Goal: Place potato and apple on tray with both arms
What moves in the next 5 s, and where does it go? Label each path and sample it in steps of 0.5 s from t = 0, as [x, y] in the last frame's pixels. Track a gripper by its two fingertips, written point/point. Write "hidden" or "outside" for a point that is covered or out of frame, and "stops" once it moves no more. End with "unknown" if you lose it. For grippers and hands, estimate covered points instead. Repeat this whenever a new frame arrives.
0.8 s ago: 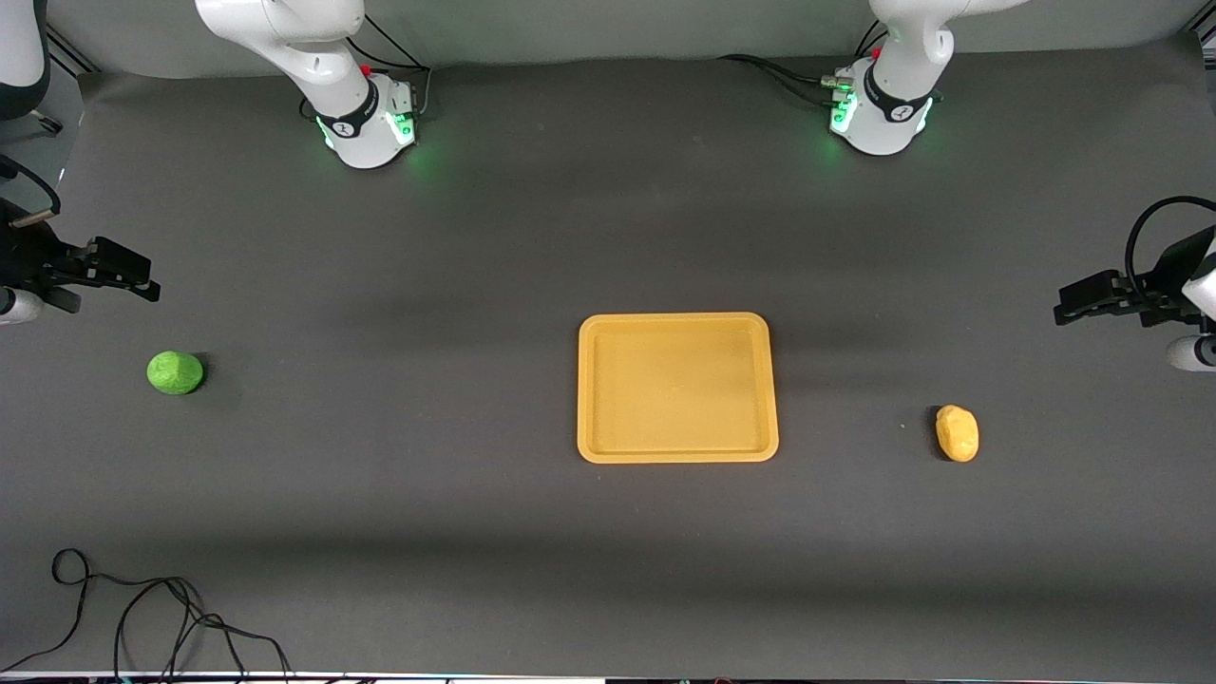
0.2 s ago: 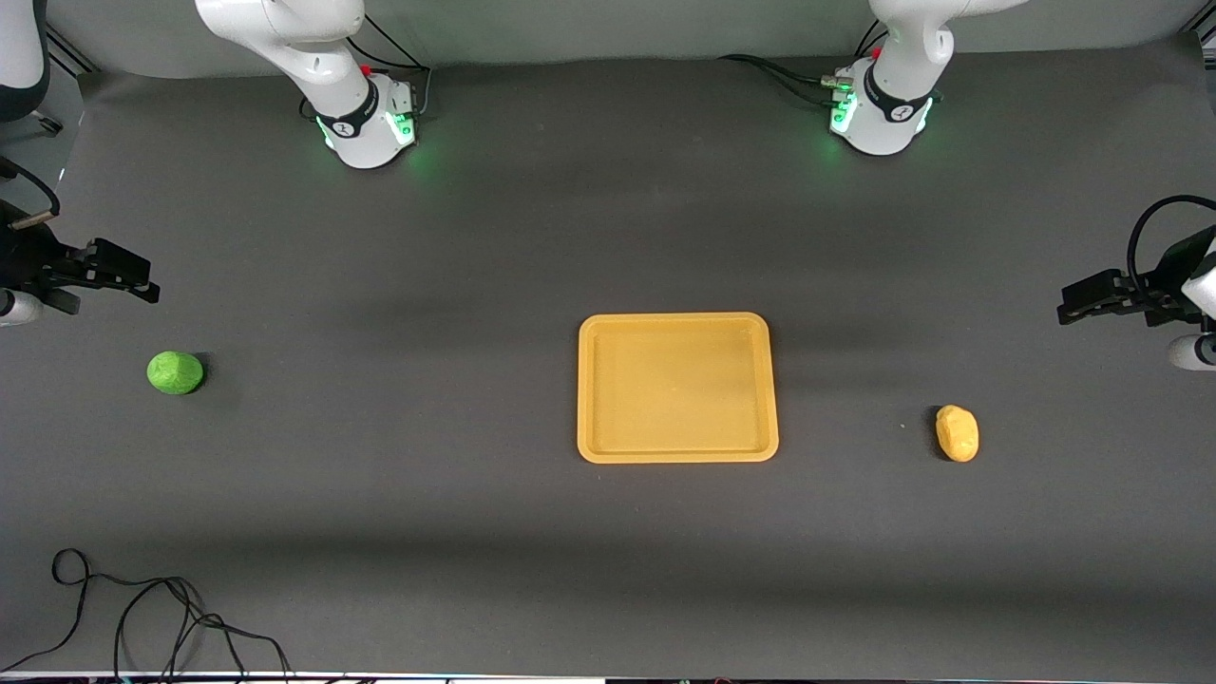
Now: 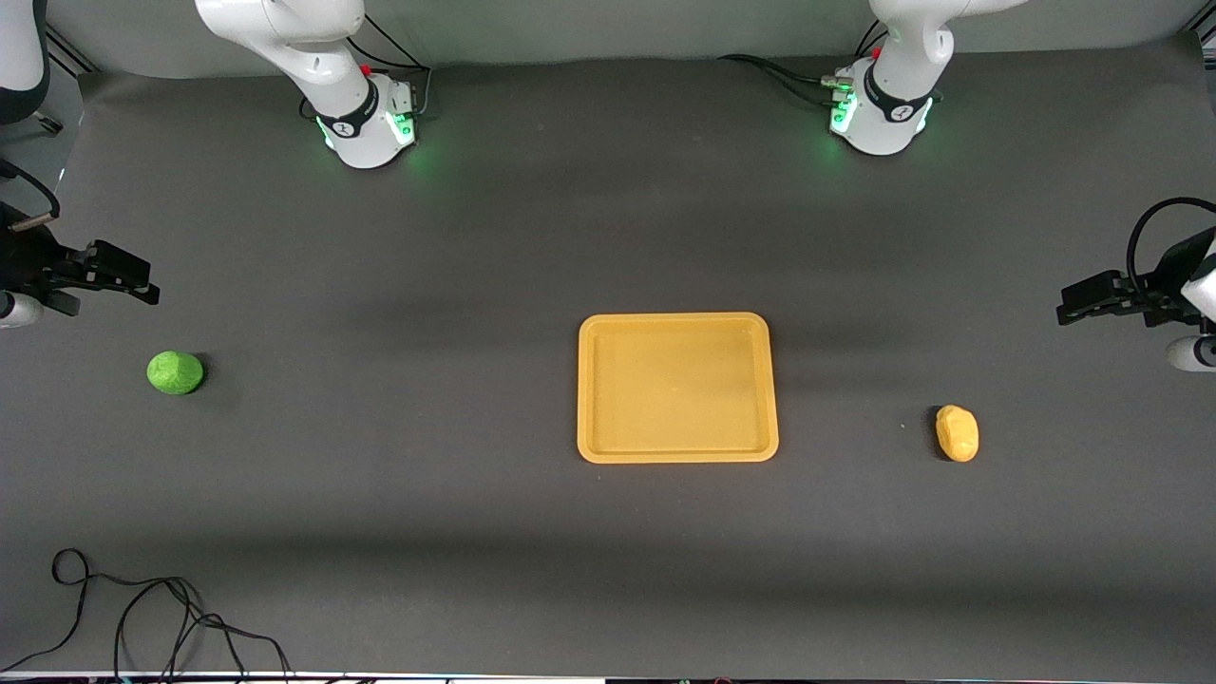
yellow potato: [958, 433] [958, 433] [958, 433] [958, 433] [964, 433] [927, 428] [868, 420] hidden hidden hidden [745, 380]
green apple: [175, 372] [175, 372] [175, 372] [175, 372] [175, 372] [175, 372] [175, 372] [175, 372] [147, 363] [86, 344] [25, 325]
robot's left gripper: [1064, 317]/[1145, 318] [1042, 344]/[1117, 347] [968, 389]/[1026, 392] [942, 416]/[994, 420] [947, 439]/[982, 442] [936, 436]/[968, 436] [792, 406]/[824, 405] [734, 377]/[764, 376] [733, 382]/[766, 381] [737, 397]/[789, 392] [863, 409]/[925, 405]
robot's right gripper: [80, 308]/[154, 298] [80, 308]/[154, 298] [67, 307]/[141, 299] outside/[32, 293] outside [2, 328]/[66, 321] [92, 363]/[142, 356] [126, 374]/[173, 369] [150, 378]/[189, 373] [136, 397]/[168, 390] outside/[44, 322]

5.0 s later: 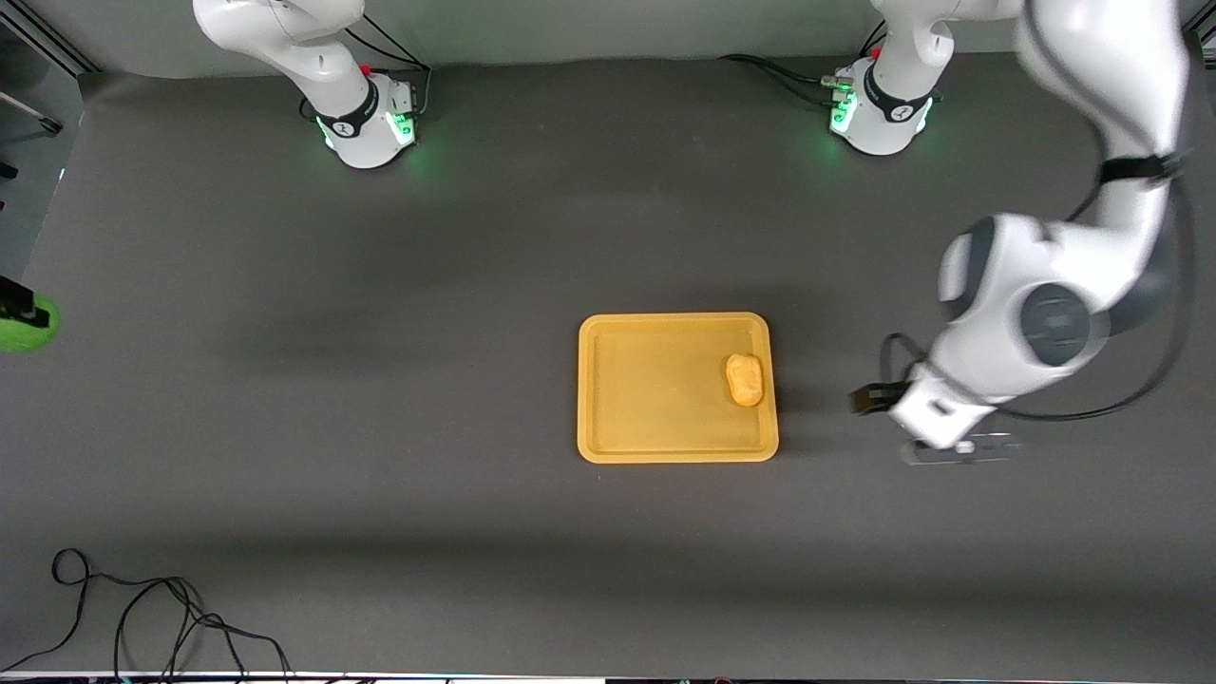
green apple: [25, 325] [185, 340] [440, 319] hidden hidden [665, 388] stops
robot's left gripper: [863, 409]/[925, 405] [1028, 357]/[1104, 363] [1052, 316]/[1132, 329] [1047, 324]/[1125, 340] [1043, 317]/[1120, 333] stops
robot's right gripper: outside/[44, 322] [98, 357]/[149, 346] [413, 325]/[460, 325] [625, 286]/[669, 287] [652, 361]/[687, 362] [646, 387]/[681, 389] [640, 372]/[696, 374] [535, 292]/[607, 299] [277, 295]/[348, 305] [110, 294]/[180, 298] [92, 297]/[160, 300]

